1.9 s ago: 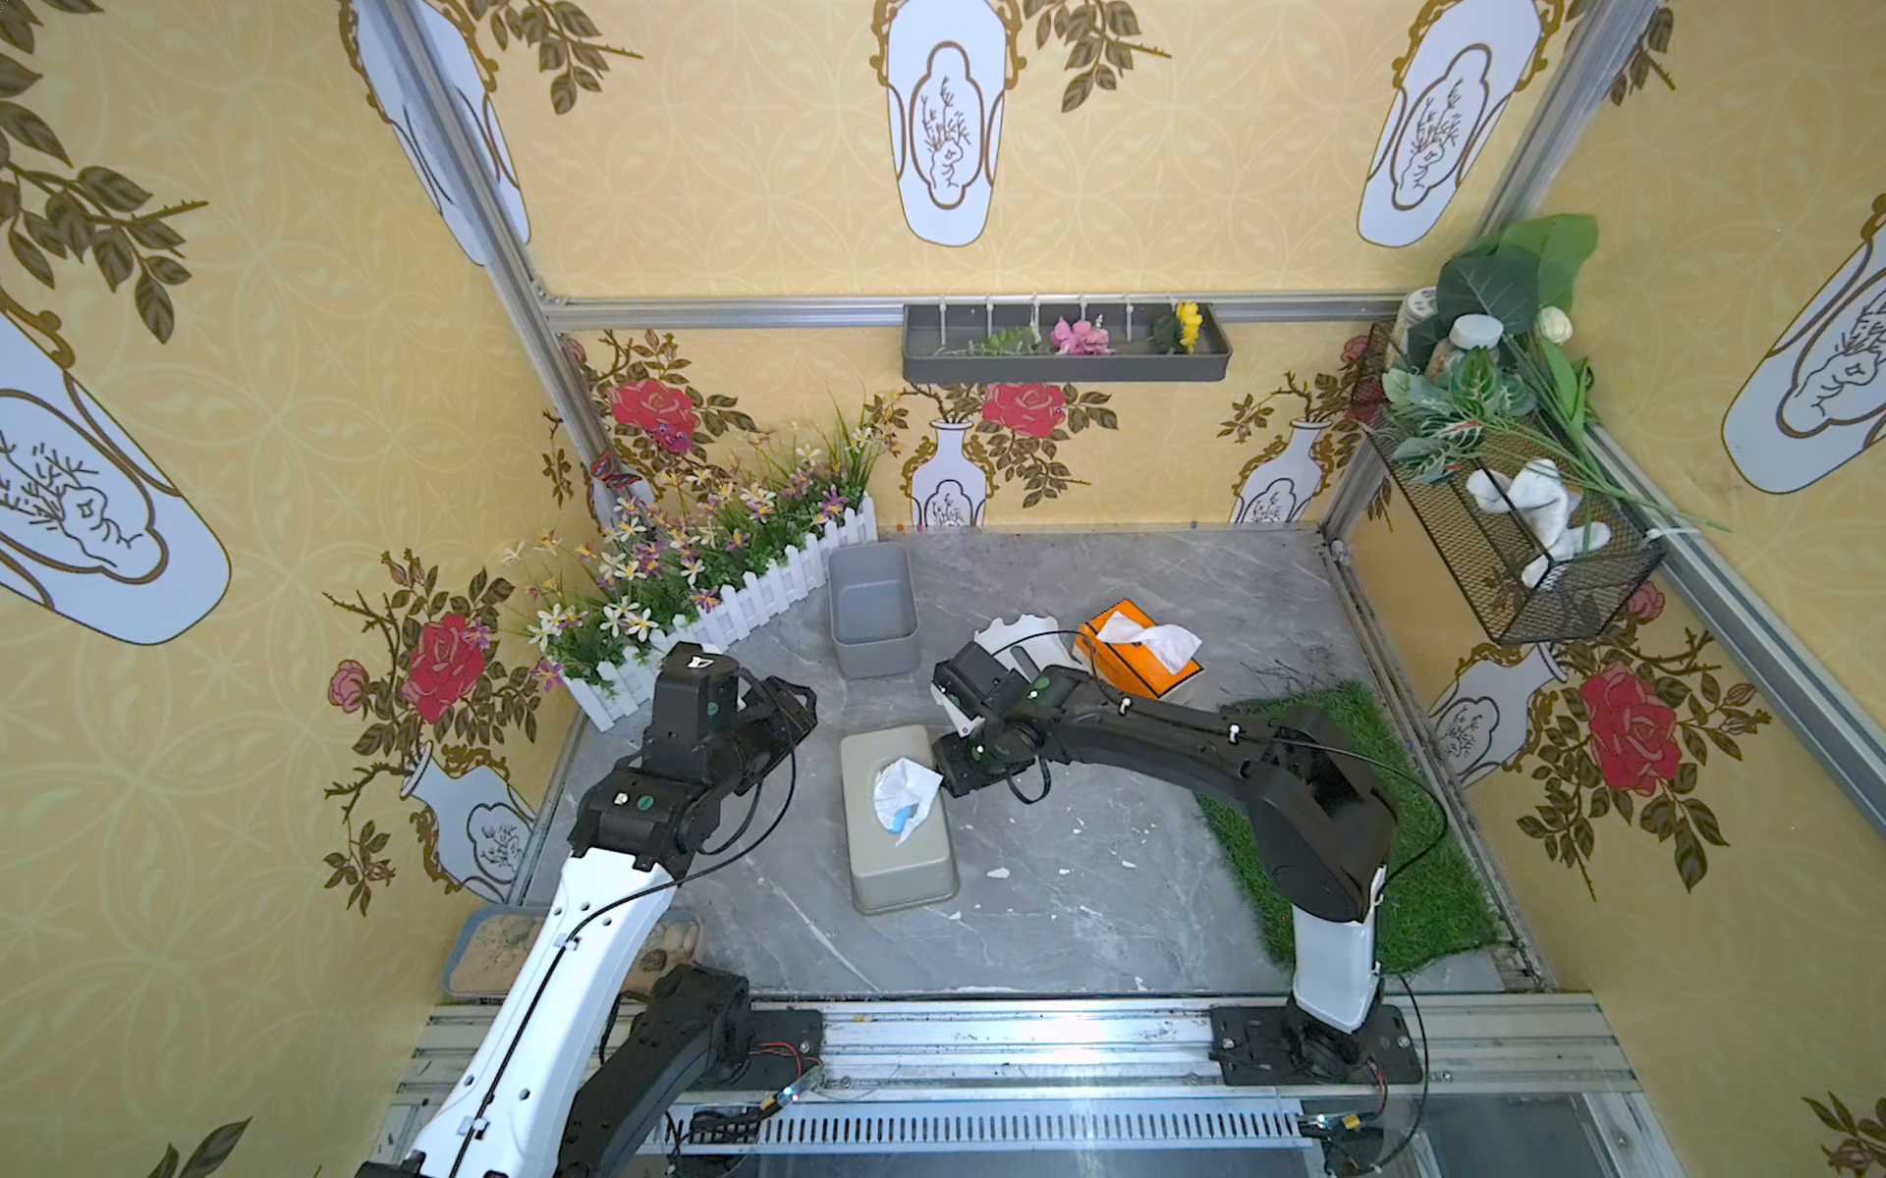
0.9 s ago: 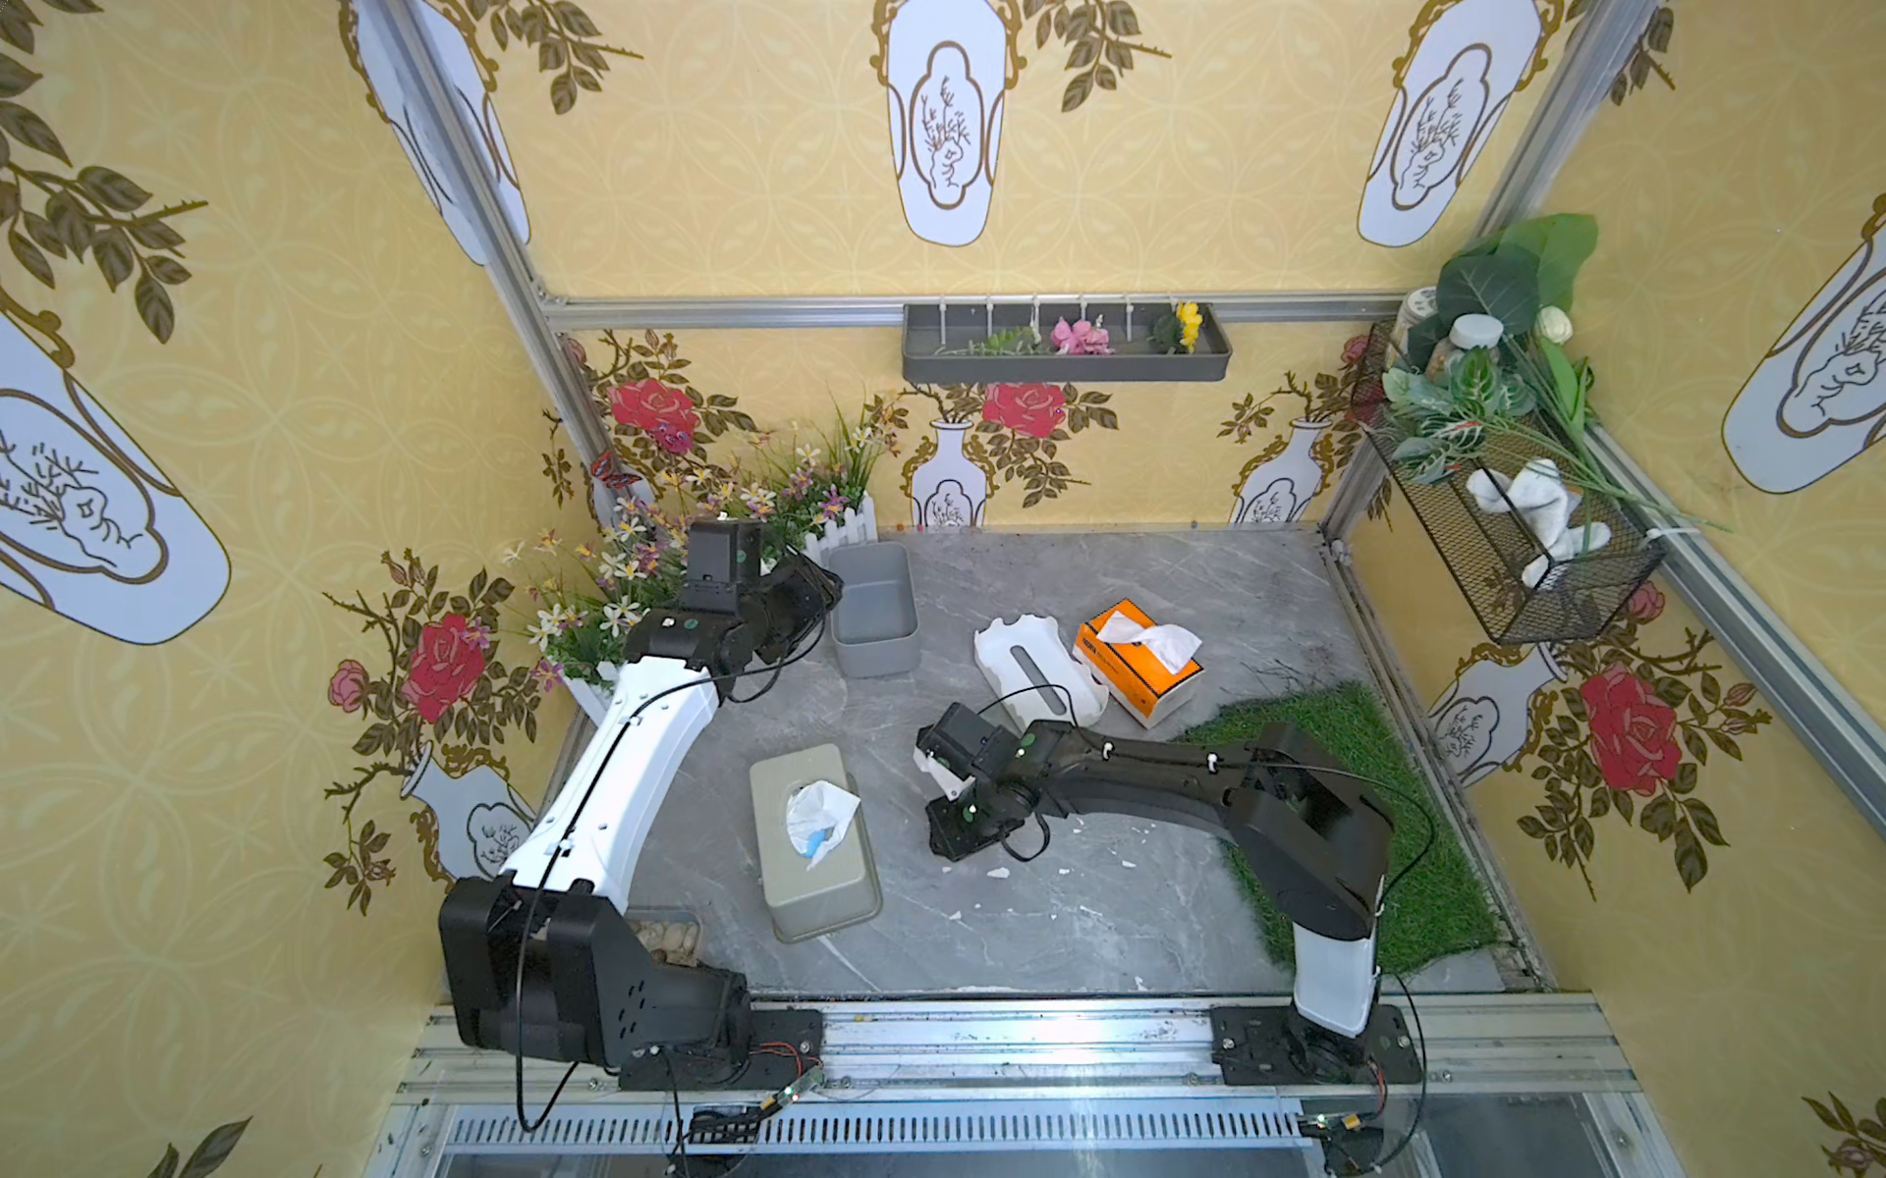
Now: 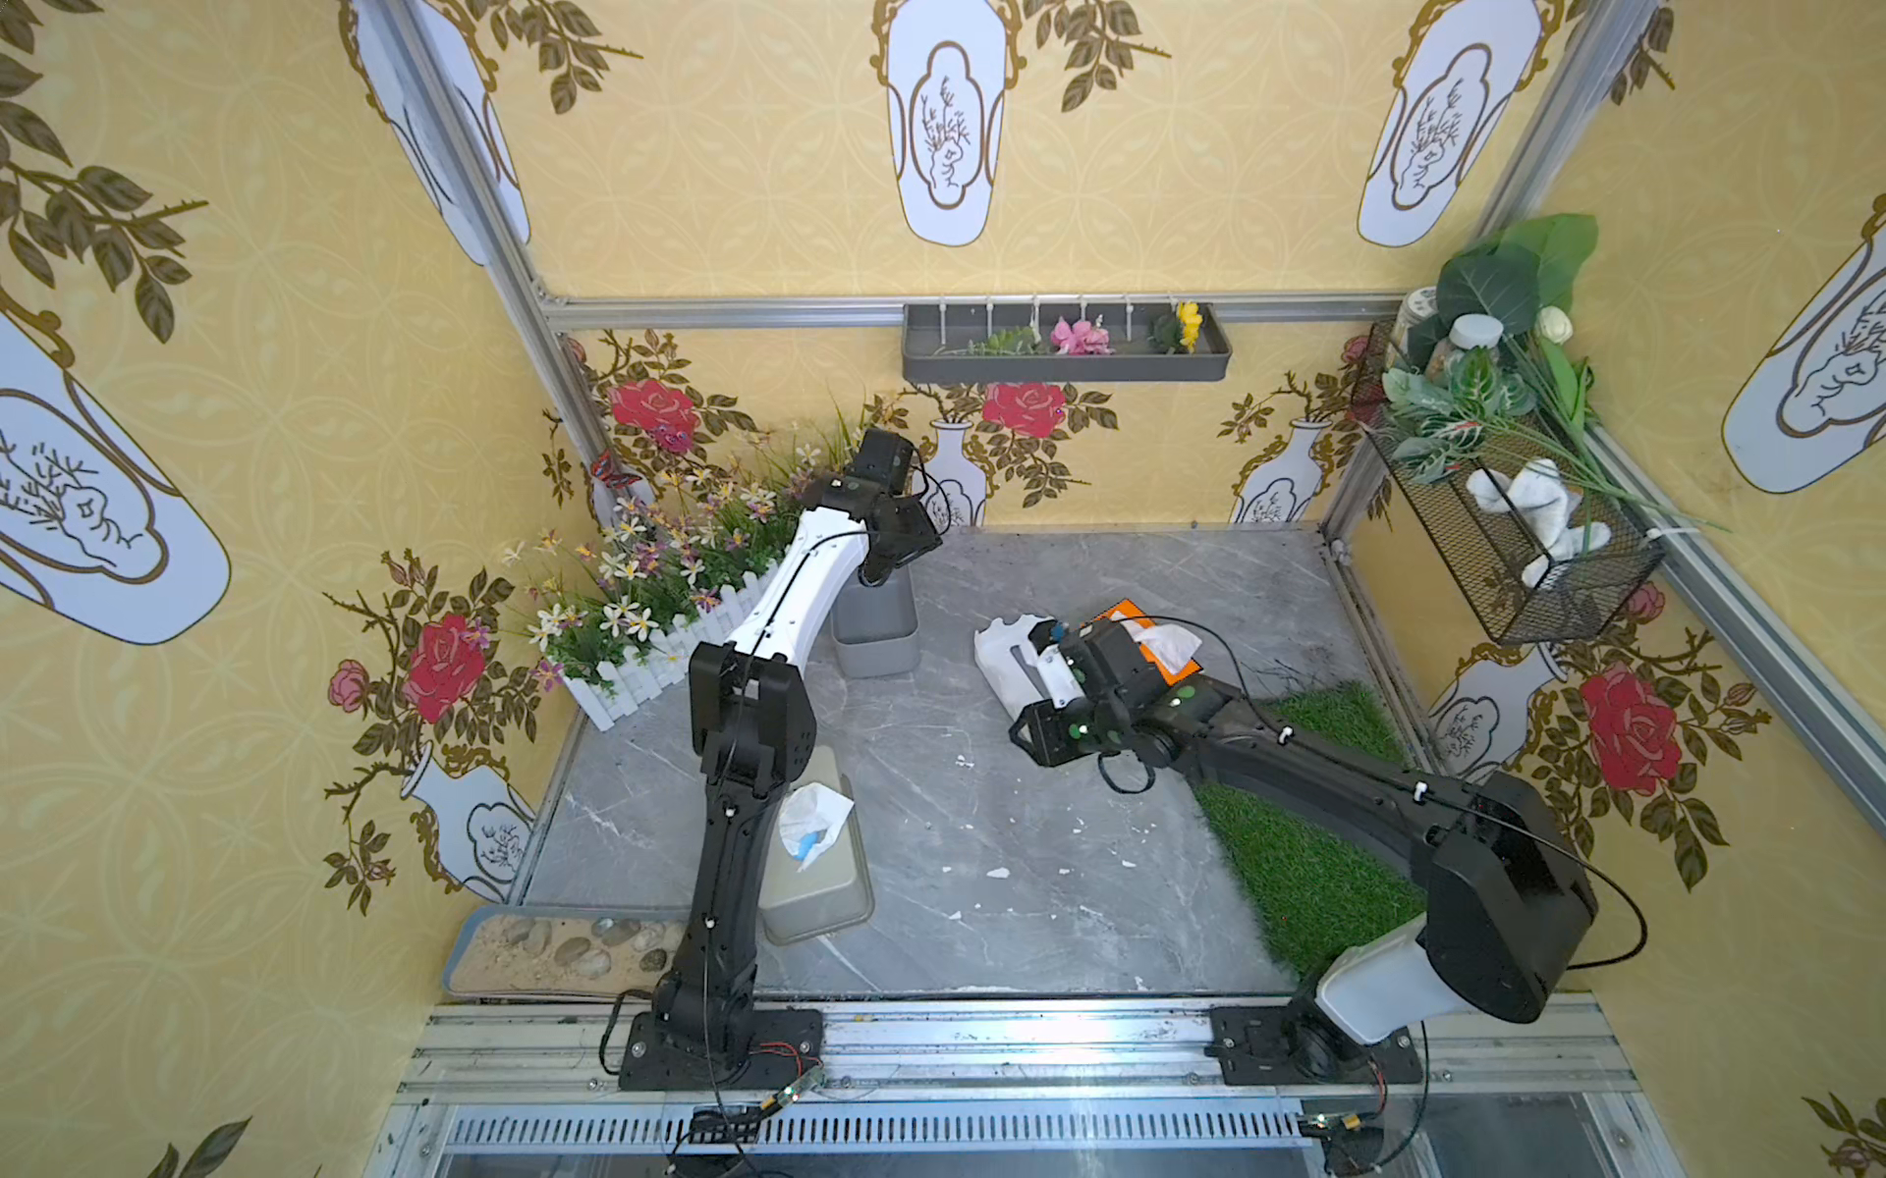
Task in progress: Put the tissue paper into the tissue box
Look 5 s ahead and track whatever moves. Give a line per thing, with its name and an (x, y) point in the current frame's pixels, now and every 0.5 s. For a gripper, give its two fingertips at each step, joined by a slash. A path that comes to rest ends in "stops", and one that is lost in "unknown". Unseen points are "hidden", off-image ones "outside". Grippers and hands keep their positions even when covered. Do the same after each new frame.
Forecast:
grey tissue box base: (872, 610) (878, 613) (896, 657) (941, 704) (968, 733) stops
orange tissue pack: (1137, 660) (1137, 660) (1137, 660) (1137, 660) (1135, 662) (1129, 668) (1123, 674) (1125, 687) (1121, 651) (983, 668) (943, 692)
left gripper: (905, 565)/(931, 554) (911, 613)/(928, 610) (931, 664)/(944, 662) (978, 717)/(989, 714) (996, 736)/(1009, 730) (965, 707)/(983, 692) (934, 677)/(958, 654) (927, 675)/(948, 656) (904, 686)/(922, 666) (875, 696)/(891, 673) (863, 701)/(878, 677)
right gripper: (1028, 760)/(1011, 733) (1114, 713)/(1099, 686) (1142, 689)/(1136, 658) (1181, 669)/(1177, 640) (1196, 655)/(1193, 630) (1173, 650)/(1170, 630) (1149, 645)/(1146, 630) (1152, 660)/(1149, 647) (1152, 625)/(1149, 616) (1006, 634)/(1006, 626) (964, 657)/(964, 648)

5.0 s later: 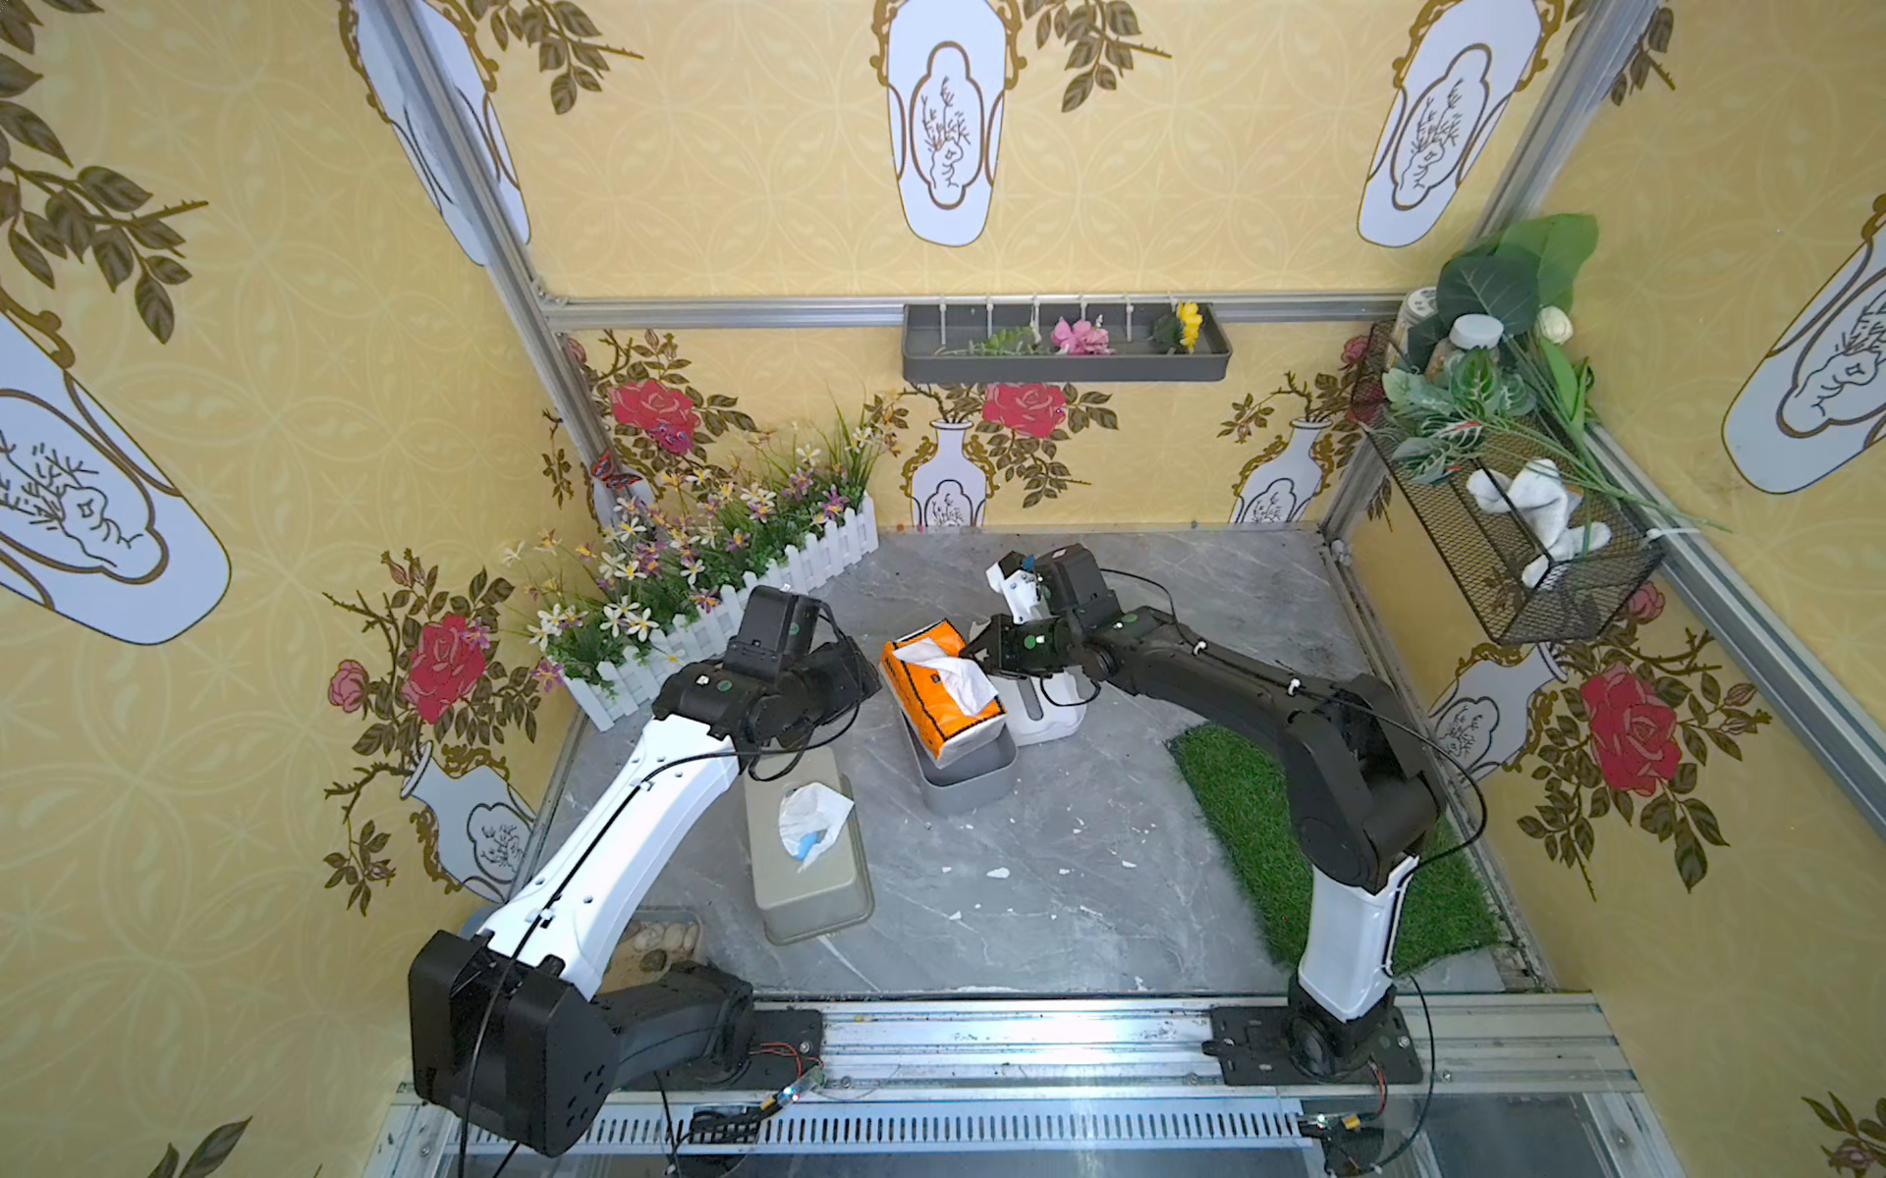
orange tissue pack: (943, 692) (950, 729) stops
white slotted lid: (1025, 680) (1025, 680) (1025, 680) (1025, 680) (1024, 672) (1042, 652) (1073, 613) (1069, 588) (1054, 580) (1041, 570) (1037, 563)
left gripper: (863, 701)/(878, 677) (863, 701)/(878, 677) (868, 701)/(883, 677) (888, 691)/(905, 670) (901, 684)/(919, 663) (911, 672)/(928, 650) (935, 638)/(949, 617) (972, 600)/(991, 577) (1004, 600)/(1024, 575) (1017, 600)/(1033, 580) (1019, 588)/(1031, 575)
right gripper: (964, 657)/(964, 648) (971, 706)/(969, 695) (980, 685)/(974, 659) (1054, 699)/(1048, 669) (1064, 694)/(1058, 673) (1075, 678)/(1071, 666) (1098, 661)/(1098, 651) (1095, 659)/(1098, 647) (1086, 658)/(1089, 646) (1073, 653)/(1078, 640) (1059, 655)/(1073, 625)

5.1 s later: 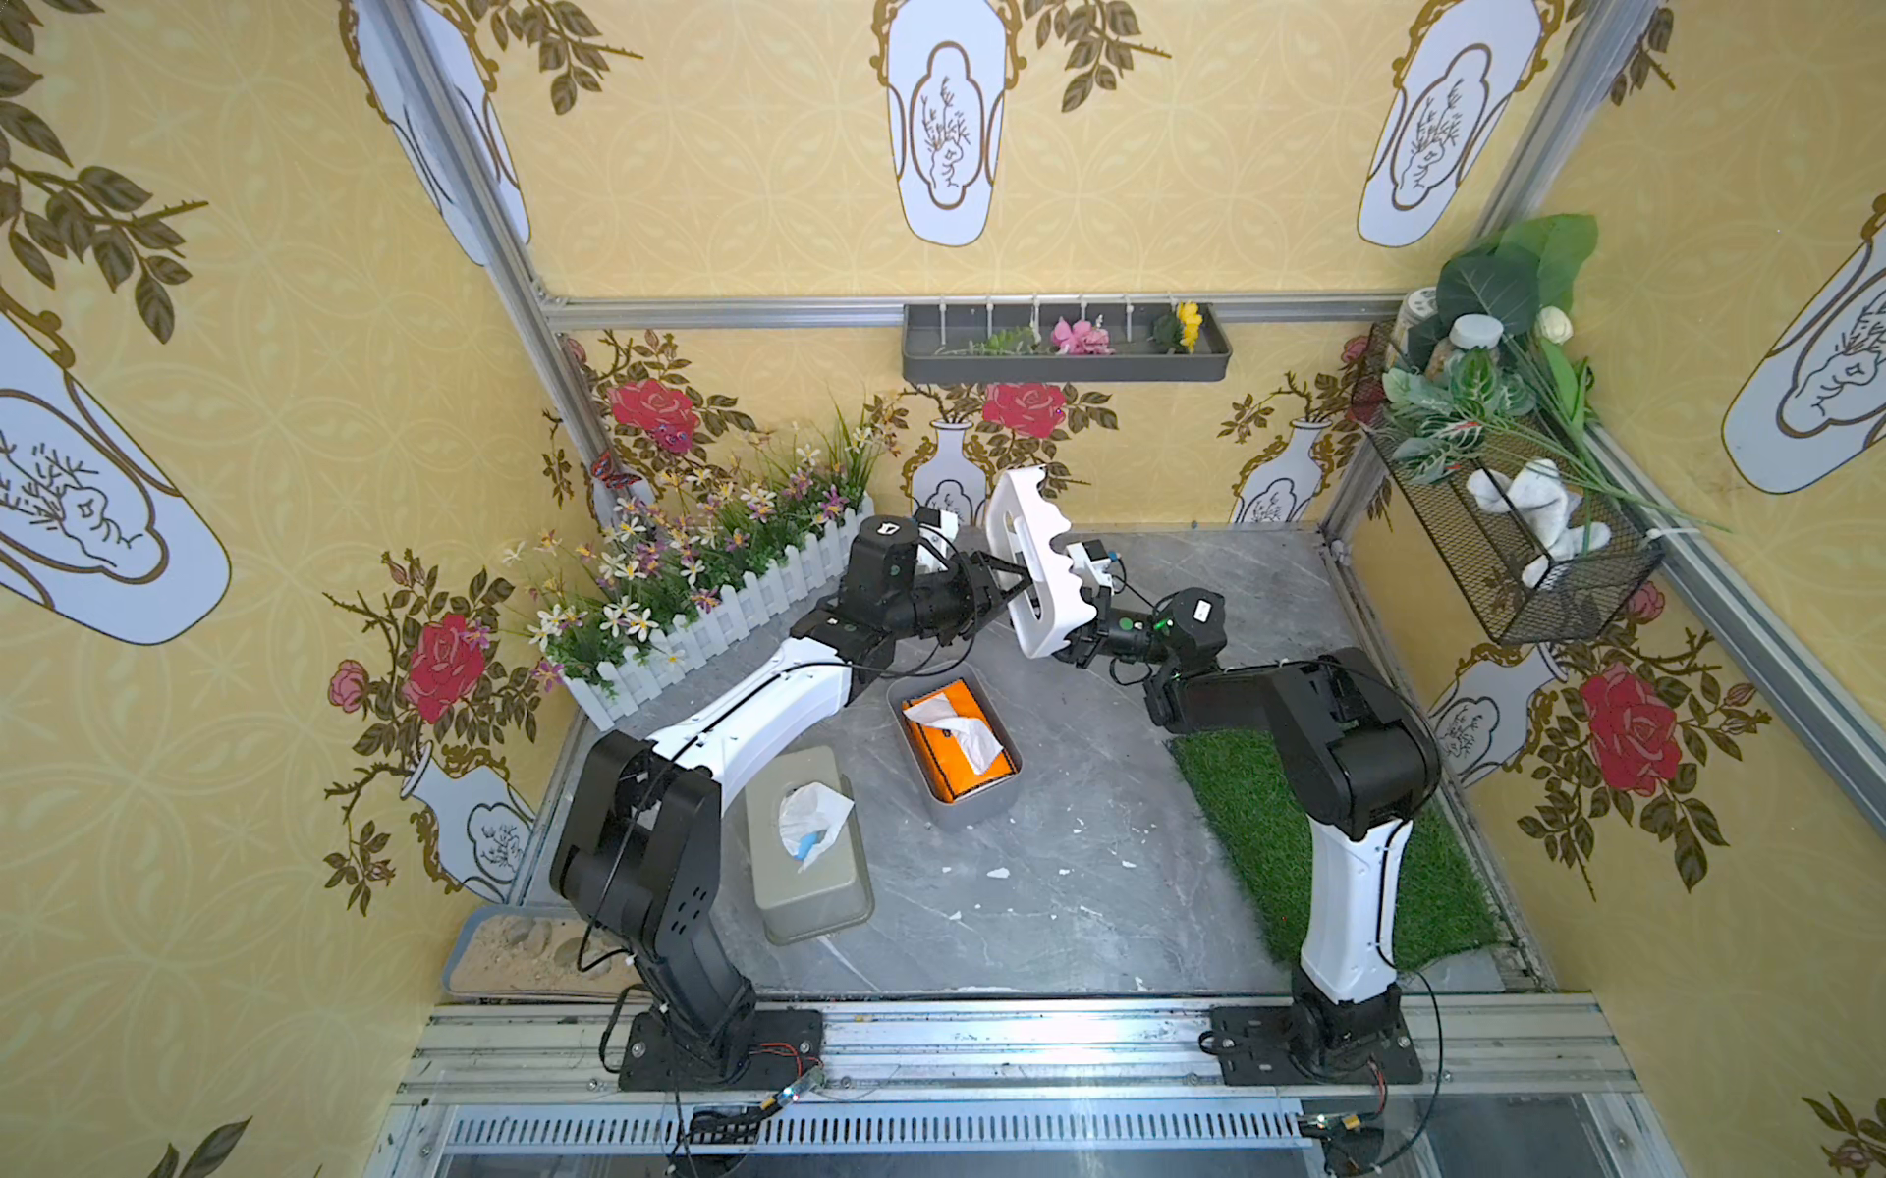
white slotted lid: (1037, 562) (1035, 558) (1016, 590) (996, 609) (996, 614) (996, 622) (1003, 631) (1008, 636) (1023, 651) (1055, 648) (1070, 696)
left gripper: (1020, 586)/(1031, 574) (1020, 579)/(1029, 569) (998, 616)/(1011, 609) (982, 638)/(997, 635) (984, 644)/(999, 641) (986, 650)/(1001, 647) (991, 657)/(1006, 654) (996, 663)/(1011, 660) (1008, 674)/(1023, 671) (1037, 663)/(1055, 660) (1050, 703)/(1068, 700)
right gripper: (1055, 657)/(1073, 621) (1102, 632)/(1105, 602) (1096, 616)/(1088, 592) (1077, 658)/(1070, 631) (1037, 662)/(1028, 633) (1017, 688)/(1011, 658) (1026, 691)/(1021, 662) (1034, 686)/(1028, 657) (1046, 692)/(1040, 663) (1129, 698)/(1123, 666) (1152, 715)/(1146, 685)

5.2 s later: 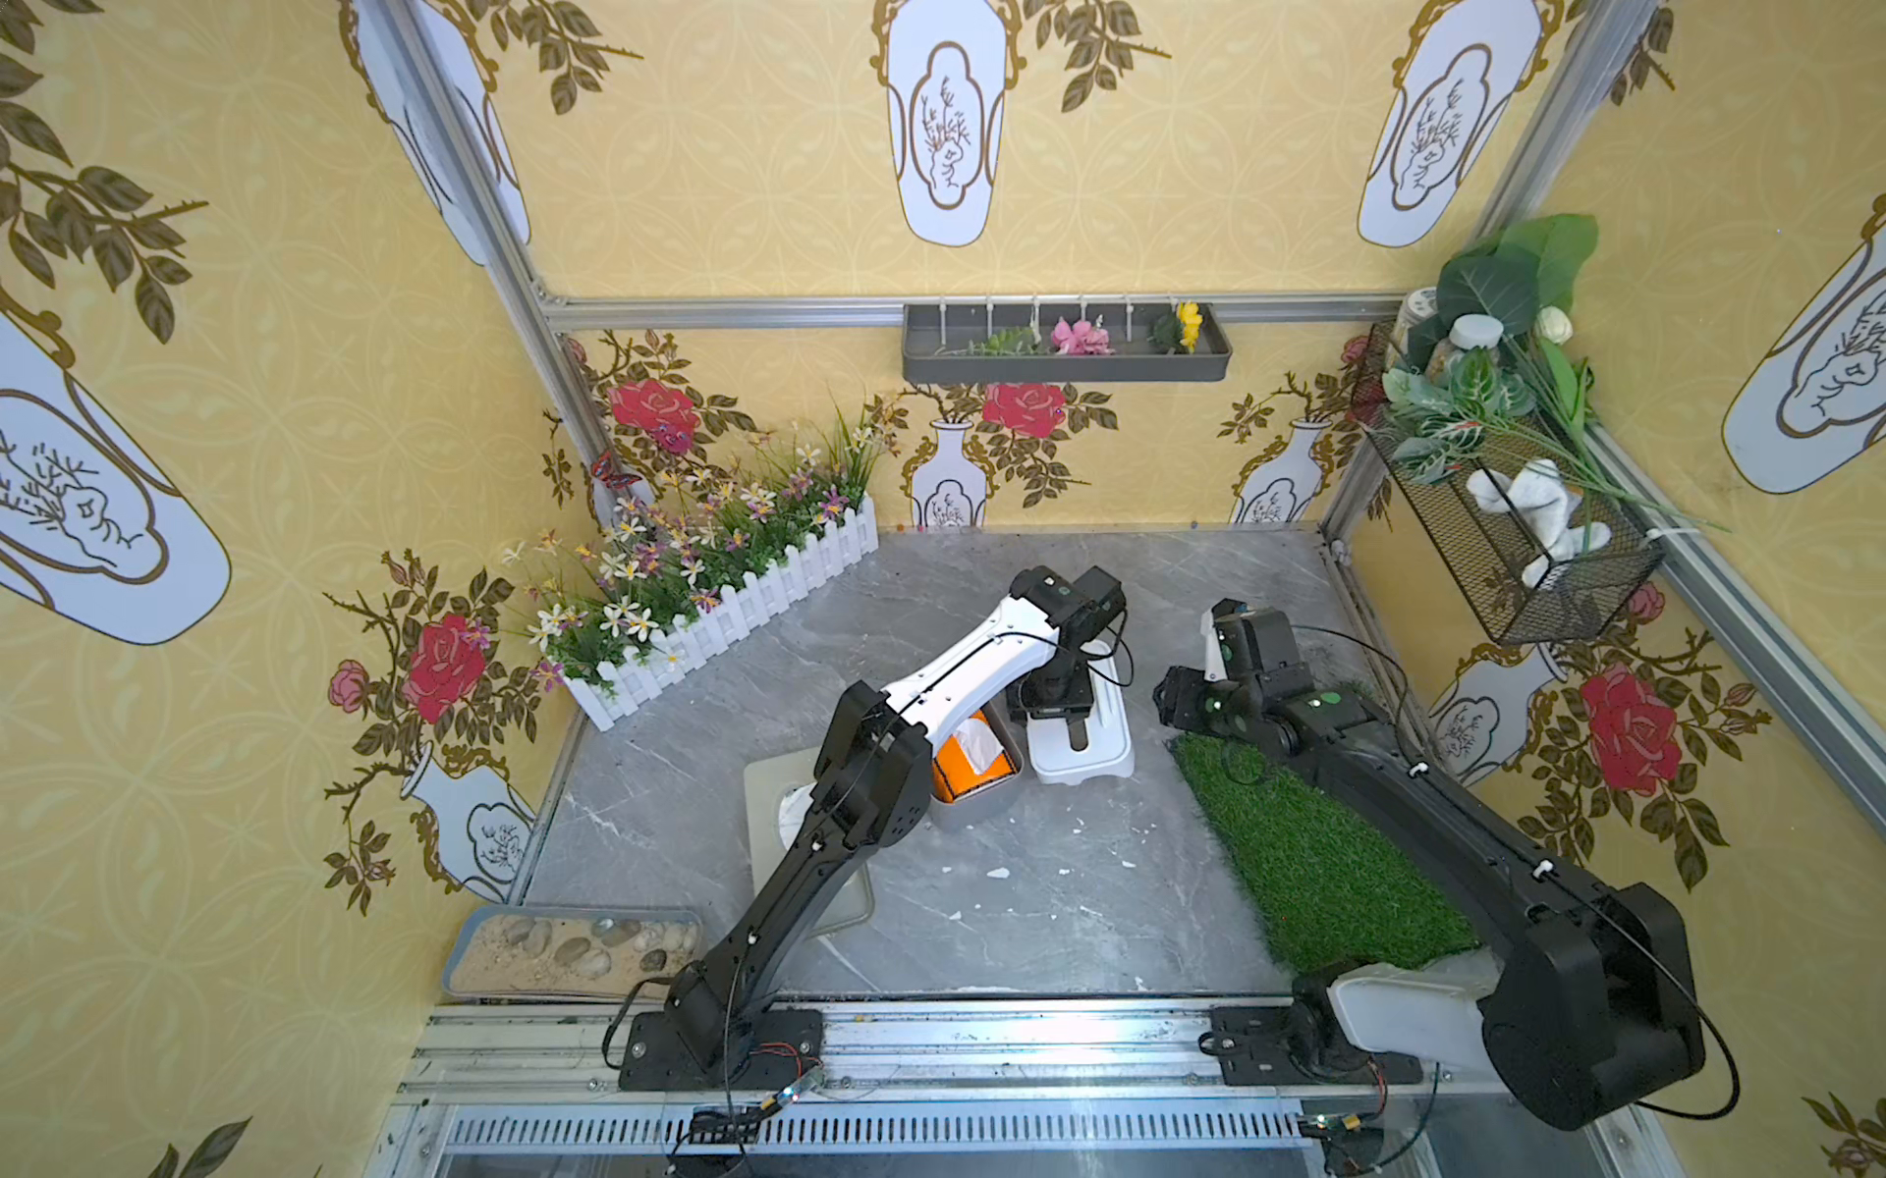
white slotted lid: (1076, 716) (1081, 730) (1081, 730) (1081, 730) (1081, 730) (1081, 730) (1051, 730) (1013, 728) (975, 727) stops
left gripper: (1055, 719)/(1073, 716) (1027, 704)/(1084, 695) (1024, 655)/(1062, 640) (970, 663)/(1005, 645) (953, 671)/(988, 653) (937, 684)/(970, 663) (919, 690)/(948, 669) (900, 694)/(925, 673) (881, 698)/(902, 677) (869, 698)/(887, 677) (869, 695)/(887, 675)
right gripper: (1161, 722)/(1155, 692) (1127, 731)/(1119, 706) (1097, 728)/(1092, 705) (1105, 733)/(1102, 713) (1108, 731)/(1105, 715) (1108, 728)/(1105, 716) (1077, 724)/(1074, 712) (1038, 720)/(1035, 708) (999, 716)/(996, 704) stops

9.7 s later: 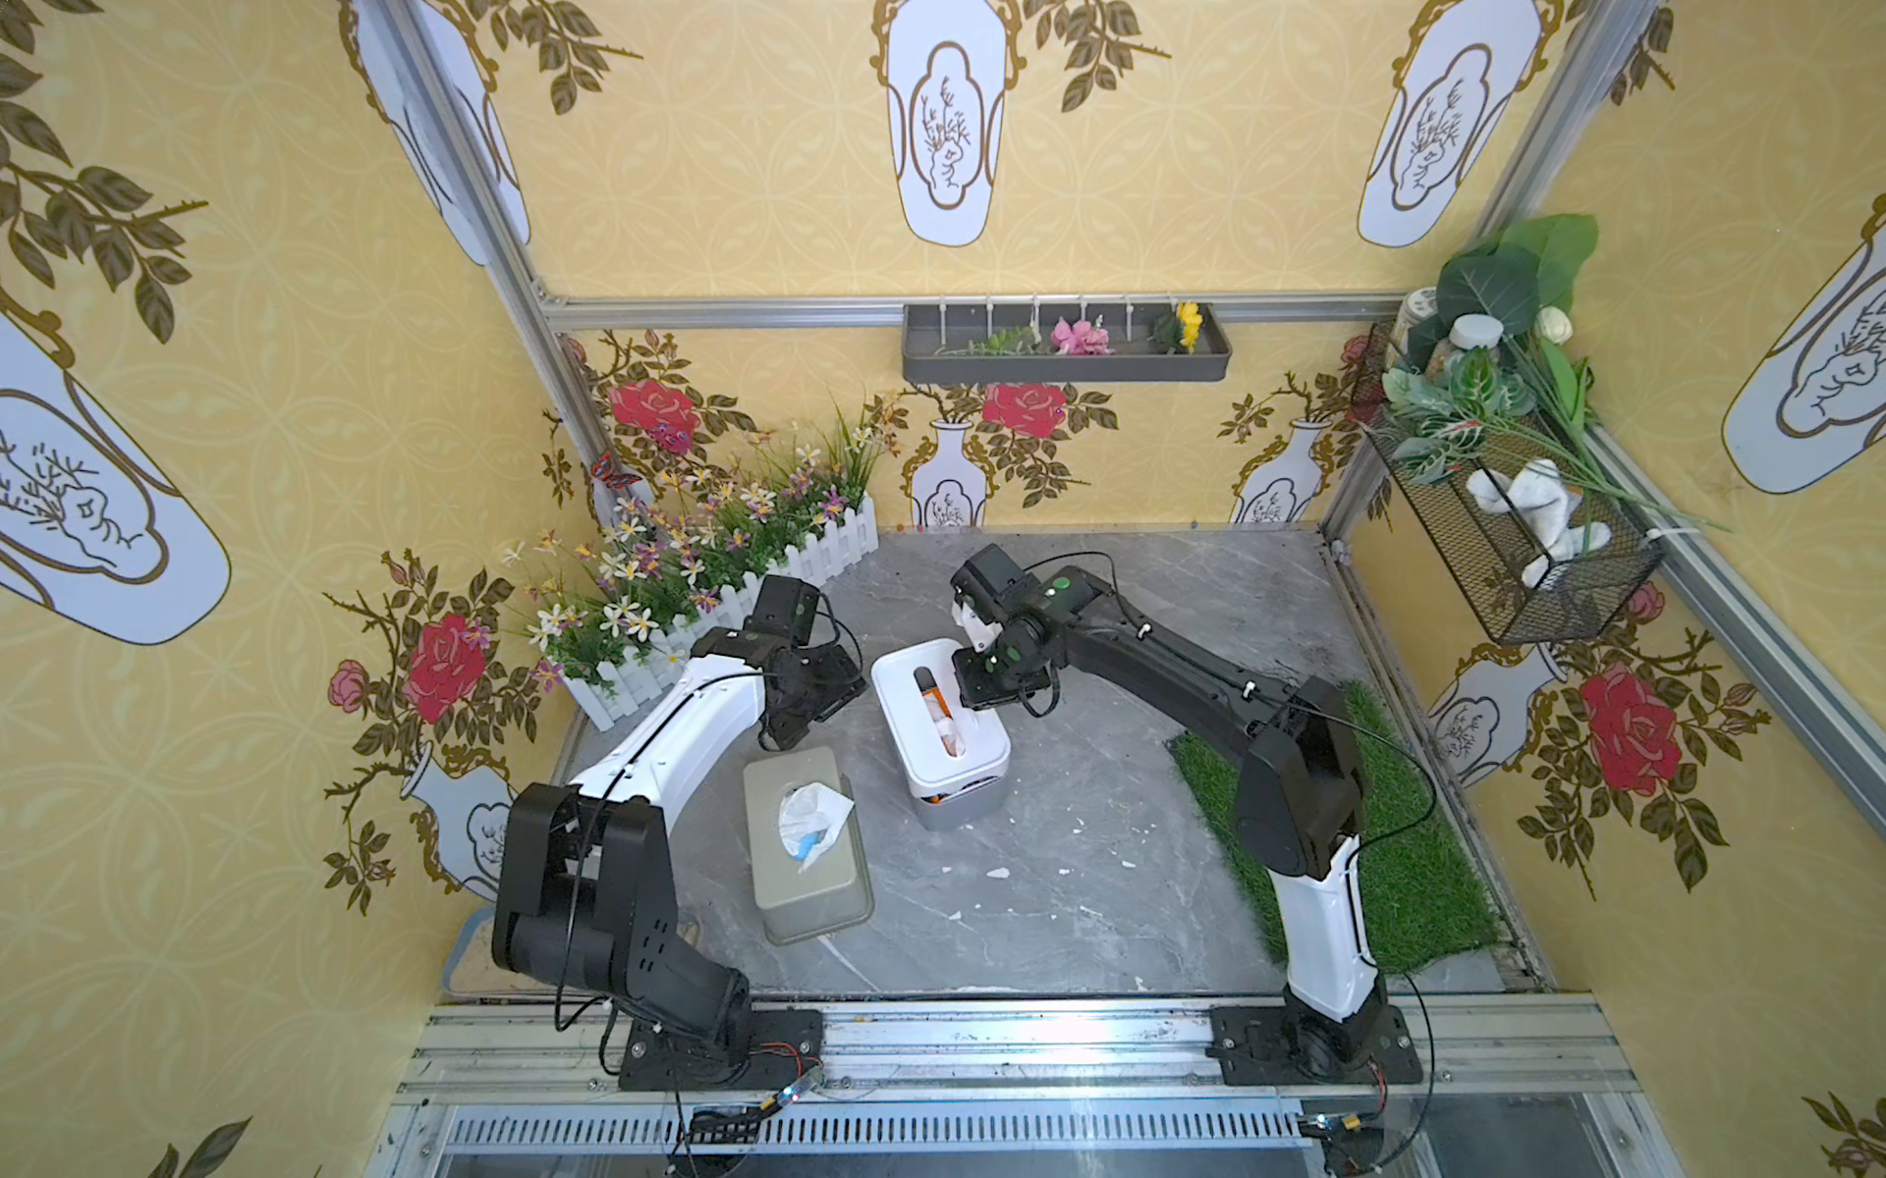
left gripper: (843, 707)/(866, 683) (842, 709)/(865, 685) (841, 711)/(864, 687) (840, 713)/(863, 689) (840, 713)/(863, 689) (840, 711)/(863, 687) (842, 710)/(866, 686) (843, 710)/(866, 686) (843, 710)/(866, 686) (863, 707)/(887, 684) (889, 765)/(918, 744)

